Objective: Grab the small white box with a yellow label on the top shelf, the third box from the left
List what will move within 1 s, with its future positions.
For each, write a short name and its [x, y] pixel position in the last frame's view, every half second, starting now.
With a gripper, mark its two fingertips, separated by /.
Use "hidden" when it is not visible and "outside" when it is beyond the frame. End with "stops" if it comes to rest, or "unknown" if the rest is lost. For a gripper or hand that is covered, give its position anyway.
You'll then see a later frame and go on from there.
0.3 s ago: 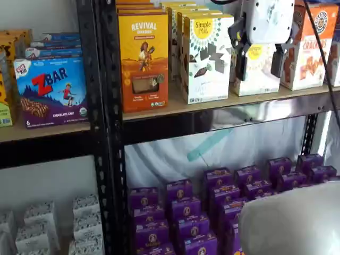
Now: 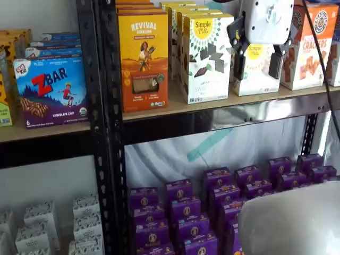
white gripper with black fingers: [239, 79]/[275, 78] [244, 79]/[278, 73] [246, 77]/[278, 71]

